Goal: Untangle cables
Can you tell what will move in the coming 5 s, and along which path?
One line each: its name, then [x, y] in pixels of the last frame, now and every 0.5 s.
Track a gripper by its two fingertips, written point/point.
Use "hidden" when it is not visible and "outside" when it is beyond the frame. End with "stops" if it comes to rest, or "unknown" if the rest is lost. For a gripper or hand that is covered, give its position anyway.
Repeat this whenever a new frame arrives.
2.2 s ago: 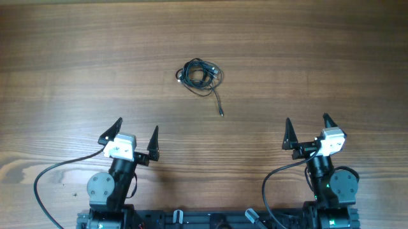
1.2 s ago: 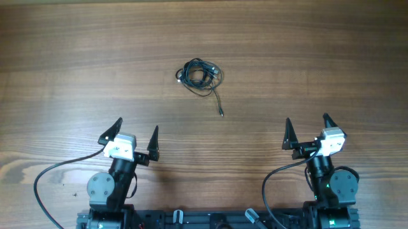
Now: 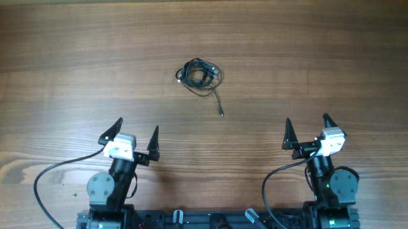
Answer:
tangled black cables: [200, 78] [200, 78] [200, 78] [200, 78] [200, 78] [203, 81] [205, 85] [206, 102] [208, 111] [217, 107] [225, 101]
robot's left gripper: [122, 119]/[156, 126] [129, 125]/[158, 128] [132, 139]/[161, 135] [133, 112]/[162, 106] [129, 71]/[158, 62] [173, 67]/[193, 63] [190, 78]/[190, 78] [196, 106]/[196, 106] [181, 103]/[193, 101] [200, 108]/[200, 108] [216, 102]/[216, 102]
robot's right gripper: [289, 119]/[323, 115] [287, 122]/[318, 123] [284, 127]/[315, 130] [282, 121]/[313, 125] [286, 113]/[319, 118] [286, 111]/[319, 117] [286, 109]/[319, 115] [265, 100]/[291, 102] [245, 112]/[270, 112] [245, 110]/[270, 109] [261, 111]/[262, 111]

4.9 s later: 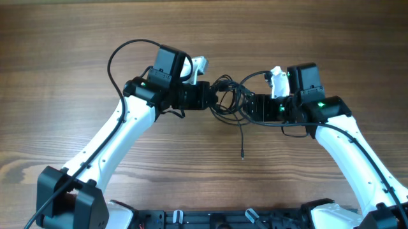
tangled black cables: [228, 101] [215, 101] [234, 104] [224, 107] [218, 105] [234, 112] [232, 117] [230, 122] [229, 123] stops
robot's left gripper: [216, 99]/[216, 99] [200, 101]/[200, 101] [223, 103]/[223, 103] [211, 109]/[212, 109] [199, 100]/[199, 99] [224, 106]/[224, 106] [201, 113]/[210, 113] [203, 99]/[209, 98] [209, 103]/[215, 103] [212, 113]/[212, 113] [189, 106]/[189, 106]
robot's right gripper: [246, 107]/[260, 107] [252, 106]/[274, 111] [236, 109]/[250, 110] [261, 123]/[262, 123] [235, 114]/[256, 116] [235, 109]/[239, 110] [241, 113]/[241, 114] [236, 113]/[236, 113] [236, 113]/[236, 114] [236, 115]/[236, 115] [252, 121]/[260, 123]

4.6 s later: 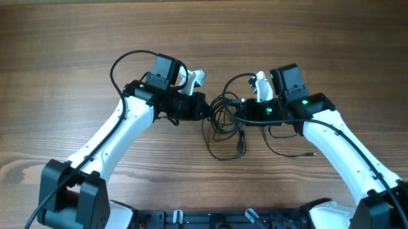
tangled black cables: [229, 123] [226, 120] [222, 119] [216, 121] [212, 121] [201, 121] [189, 120] [189, 120] [191, 120] [199, 111] [199, 111]
robot's left gripper: [212, 113]/[212, 113] [198, 104]/[198, 104] [212, 102]/[212, 102] [211, 101]/[211, 101] [218, 97]/[218, 97] [182, 110]/[182, 110] [158, 109]/[174, 104] [165, 110]/[174, 107] [176, 113]/[176, 113] [195, 98]/[195, 98] [191, 95]/[191, 95]
robot's right gripper: [236, 116]/[238, 116] [238, 114]/[247, 115] [234, 108]/[241, 110] [217, 109]/[225, 113] [216, 116]/[217, 116] [246, 126]/[246, 126] [215, 108]/[221, 108] [211, 108]/[221, 109] [212, 110]/[222, 111] [215, 111]/[225, 112] [240, 111]/[240, 111]

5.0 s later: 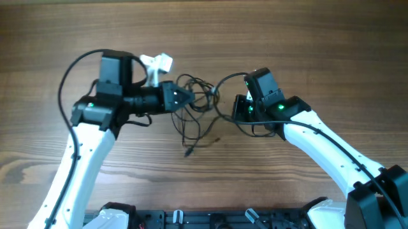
tangled black cables: [199, 110] [193, 120] [187, 129] [182, 139] [184, 133] [186, 131] [188, 131] [190, 132] [193, 134] [196, 135] [193, 130]
robot's left gripper: [194, 96]/[194, 96] [187, 92]/[187, 92] [176, 96]/[176, 96] [137, 97]/[152, 92] [147, 117]/[162, 110] [158, 117]/[176, 109] [168, 104]/[183, 98] [186, 98]/[198, 94] [192, 100]/[204, 98] [189, 109]/[189, 109] [168, 100]/[168, 100]
robot's right gripper: [237, 109]/[237, 109] [201, 101]/[212, 100] [235, 119]/[236, 119] [204, 136]/[204, 136] [202, 116]/[202, 116] [196, 110]/[196, 110] [194, 113]/[194, 113] [200, 116]/[200, 116] [192, 116]/[193, 116] [222, 125]/[222, 125] [207, 117]/[215, 116]

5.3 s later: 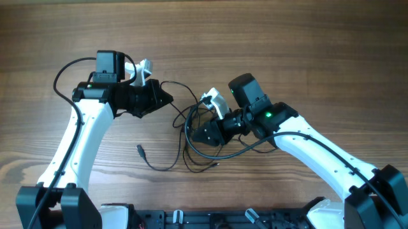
tangled black cables: [194, 130] [194, 130] [196, 130] [198, 126] [209, 123] [222, 120] [220, 113] [220, 112] [213, 116] [197, 118] [197, 120]
robot's left gripper: [172, 99]/[172, 99] [172, 99]/[172, 99] [165, 105]/[165, 105] [97, 110]/[97, 110] [92, 107]/[92, 106] [141, 107]/[153, 99] [179, 109]/[198, 106] [217, 102]/[239, 105] [213, 116]/[213, 116] [162, 114]/[162, 114] [156, 114]/[160, 112]
robot's right gripper: [193, 138]/[200, 133] [204, 140]/[211, 136] [218, 135]/[219, 135] [304, 119]/[304, 120] [357, 74]/[357, 74] [262, 104]/[263, 104] [241, 69]/[241, 69] [251, 36]/[251, 36] [250, 42]/[250, 42] [320, 100]/[320, 100] [358, 111]/[358, 112]

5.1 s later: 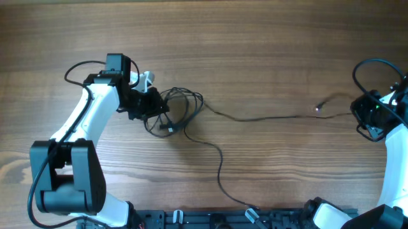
tangled black cables: [198, 121] [198, 121] [210, 125] stops
robot's left gripper: [161, 112]/[167, 110] [180, 107]/[180, 107] [198, 119]/[198, 119] [202, 122]/[202, 122] [200, 122]/[201, 122] [197, 123]/[200, 123] [199, 120]/[205, 121] [197, 119]/[205, 120] [197, 119]/[205, 120] [202, 120]/[209, 123] [204, 125]/[207, 126]
robot's right gripper: [355, 107]/[358, 111] [279, 90]/[292, 96] [210, 105]/[222, 107] [205, 105]/[214, 114] [203, 114]/[204, 114] [208, 119]/[208, 119] [208, 119]/[208, 120] [207, 120]/[207, 120] [207, 120]/[207, 120] [208, 121]/[209, 121] [201, 112]/[201, 112]

